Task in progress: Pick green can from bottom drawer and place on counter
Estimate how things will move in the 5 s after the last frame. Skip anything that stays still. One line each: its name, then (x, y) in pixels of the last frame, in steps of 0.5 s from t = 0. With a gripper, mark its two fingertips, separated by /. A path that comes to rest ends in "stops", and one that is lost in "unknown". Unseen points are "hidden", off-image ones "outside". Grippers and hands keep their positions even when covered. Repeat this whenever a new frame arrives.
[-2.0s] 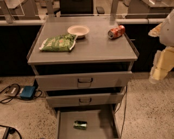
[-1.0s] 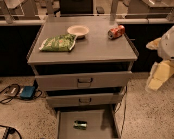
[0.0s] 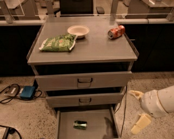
robot gripper: (129, 92)/(132, 132) (127, 95)/(127, 135) (131, 90)/(129, 132) (119, 94)/(115, 132) (107, 99)/(100, 133) (105, 103)/(96, 135) (104, 104)/(95, 135) (102, 108)/(93, 138) (100, 113)/(91, 138) (99, 118)/(90, 138) (97, 119)/(88, 138)

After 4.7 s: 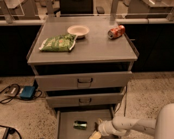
robot gripper: (99, 119)/(89, 138) (97, 118)/(87, 138) (95, 118)/(84, 138) (92, 117)/(81, 137) (89, 115)/(77, 136) (85, 115)/(74, 136) (83, 116)/(74, 134) (81, 118)/(74, 131) (79, 120)/(74, 129) stops

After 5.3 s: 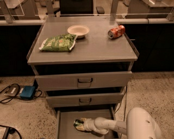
green can: (80, 125) (86, 118) (91, 111) (99, 112) (105, 122) (112, 113) (115, 92) (114, 92) (113, 92) (117, 87) (122, 82)
robot gripper: (80, 119)/(76, 128) (85, 113)/(82, 121) (90, 106)/(88, 114) (97, 106)/(95, 115) (104, 115)/(102, 125) (110, 107)/(109, 117) (114, 87)/(112, 96) (113, 86)/(111, 95) (112, 86)/(109, 95) (116, 81)/(114, 90) (121, 75)/(118, 85)

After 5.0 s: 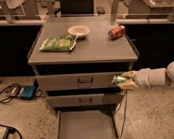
green can: (122, 82) (125, 80) (130, 71) (132, 67) (138, 55) (136, 26) (125, 2) (121, 4) (106, 12) (101, 18) (100, 25)
robot gripper: (121, 75)/(118, 85) (124, 73)/(121, 83) (129, 63)/(125, 74) (131, 58)/(127, 70) (136, 45)/(132, 59) (134, 14)/(128, 33) (124, 0)/(118, 4) (119, 0)/(113, 8) (104, 1)/(99, 18) (99, 8)/(95, 23) (98, 15)/(94, 29)

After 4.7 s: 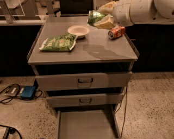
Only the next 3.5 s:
green can: (99, 20) (101, 27) (99, 34) (96, 39) (96, 40) (96, 41) (95, 42) (95, 43)
robot gripper: (97, 10)/(94, 24) (98, 18)/(95, 31) (97, 26)/(93, 37) (95, 31)/(91, 42) (94, 32)/(91, 43) (93, 33)/(90, 44) (94, 32)/(90, 45) (95, 30)/(90, 45)

